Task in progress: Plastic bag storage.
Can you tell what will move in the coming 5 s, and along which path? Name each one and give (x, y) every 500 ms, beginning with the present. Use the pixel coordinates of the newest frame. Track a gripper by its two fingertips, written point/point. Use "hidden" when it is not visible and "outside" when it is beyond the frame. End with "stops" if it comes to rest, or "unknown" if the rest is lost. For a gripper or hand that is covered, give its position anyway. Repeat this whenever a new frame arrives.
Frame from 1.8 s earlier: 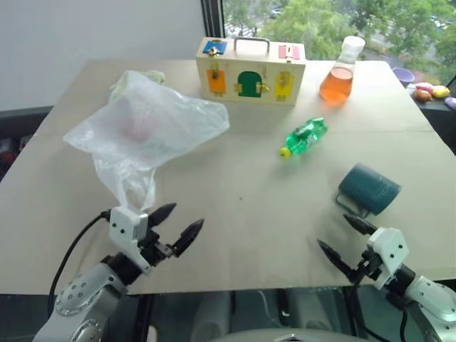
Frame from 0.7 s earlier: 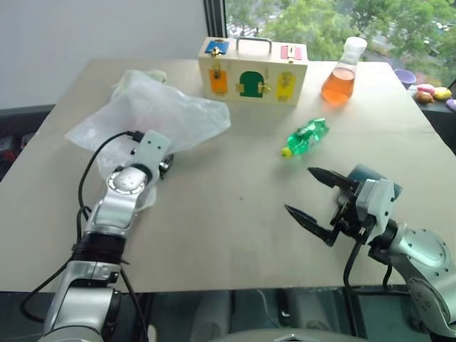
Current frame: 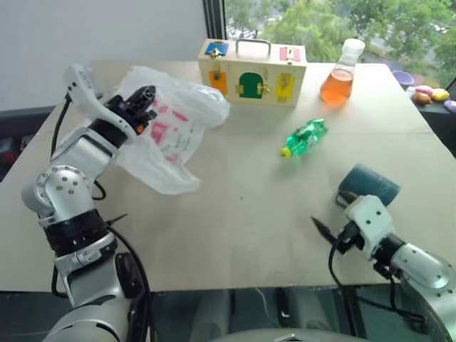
translucent white plastic bag: (167, 125) (192, 133) (209, 141) (226, 148) (228, 149) (218, 148) (217, 149) (219, 148) (221, 148) (220, 136) (215, 147)
dark teal mug: (368, 190) (371, 190) (312, 174) (254, 158) (216, 145) (199, 138) (197, 139) (197, 139) (201, 139) (195, 135) (192, 141)
crushed green plastic bottle: (305, 137) (305, 137) (305, 137) (305, 137) (305, 137) (305, 137) (305, 137) (303, 137) (304, 137) (317, 136) (255, 141)
left gripper: (151, 87)/(155, 88) (170, 77)/(172, 79) (192, 88)/(195, 90) (215, 98)/(218, 100) (214, 100)/(217, 103) (192, 116)/(195, 118) (191, 115)/(194, 118) (191, 113)/(194, 115) (189, 111)/(192, 114) (193, 87)/(196, 90) (206, 97)/(209, 99)
right gripper: (311, 217)/(338, 191) (342, 204)/(349, 197) (288, 189)/(294, 183) (234, 174)/(239, 169) (211, 163)/(219, 141) (219, 92)/(247, 46) (279, 106)/(316, 97) (291, 127)/(318, 130) (297, 133)/(314, 136) (304, 135)/(319, 128) (241, 142)/(257, 134)

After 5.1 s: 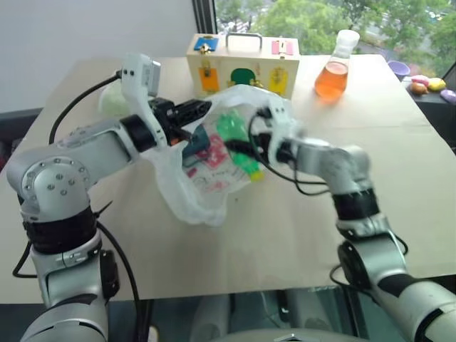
translucent white plastic bag: (214, 151) (221, 145) (219, 150) (216, 154) (215, 157) (213, 156) (213, 140) (199, 84) (276, 112) (294, 142) (271, 144)
dark teal mug: (191, 143) hidden hidden hidden (192, 135) (192, 135) (192, 135) hidden (267, 151) (273, 152) hidden
crushed green plastic bottle: (239, 143) (220, 138) (219, 135) (218, 131) (217, 130) (217, 130) (217, 130) hidden hidden hidden hidden
left gripper: (209, 101)/(212, 103) (208, 110)/(210, 112) (182, 137)/(184, 139) (155, 165)/(158, 166) (157, 208)/(161, 212) (204, 229)/(215, 240) (198, 191)/(201, 192) (51, 32)/(56, 32) (70, 0)/(75, 0) (198, 117)/(213, 121) (213, 166)/(225, 171)
right gripper: (224, 144)/(241, 135) (217, 134)/(239, 117) (244, 139)/(261, 125) (271, 144)/(283, 132) (293, 142)/(297, 138) (295, 135)/(298, 132) (292, 112)/(295, 110) (285, 19)/(288, 18) (336, 0)/(340, 0) (331, 121)/(334, 120) (288, 152)/(291, 150)

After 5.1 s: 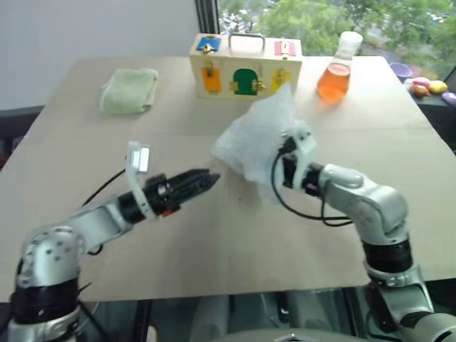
translucent white plastic bag: (265, 143) (269, 138) (274, 134) (279, 131) (282, 127) (282, 128) (282, 128) (282, 127) (277, 116) (249, 68) (256, 70)
left gripper: (210, 170)/(220, 175) (266, 186)/(276, 205) (283, 173)/(296, 195) (294, 168)/(306, 193) (306, 164)/(317, 193) (309, 159)/(319, 194) (311, 155)/(321, 190) (313, 151)/(322, 186) (291, 134)/(298, 150) (175, 0)/(178, 0) (161, 3)/(164, 5)
right gripper: (278, 152)/(281, 150) (291, 152)/(294, 150) (295, 140)/(298, 138) (296, 130)/(298, 128) (296, 119)/(299, 118) (297, 118)/(299, 117) (297, 117)/(299, 115) (297, 116)/(299, 114) (301, 102)/(304, 100) (326, 38)/(329, 34) (368, 32)/(371, 28)

